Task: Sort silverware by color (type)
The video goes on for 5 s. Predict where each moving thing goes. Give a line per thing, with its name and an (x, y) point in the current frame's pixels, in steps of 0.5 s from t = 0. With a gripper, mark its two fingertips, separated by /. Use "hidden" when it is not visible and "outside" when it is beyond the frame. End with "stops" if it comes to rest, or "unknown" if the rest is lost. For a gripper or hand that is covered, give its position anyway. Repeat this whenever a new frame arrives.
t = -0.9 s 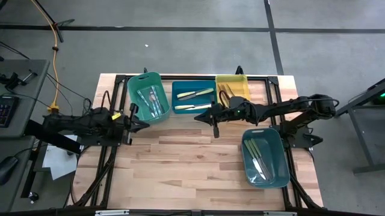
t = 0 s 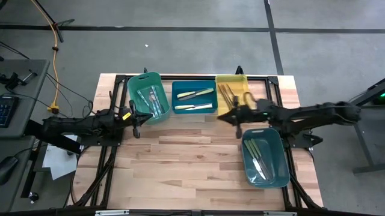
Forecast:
robot's right gripper: (215, 119)/(215, 119) (235, 115)/(235, 115) (238, 118)/(238, 118) (237, 123)/(237, 123) (238, 124)/(238, 124) (244, 126)/(244, 126) stops

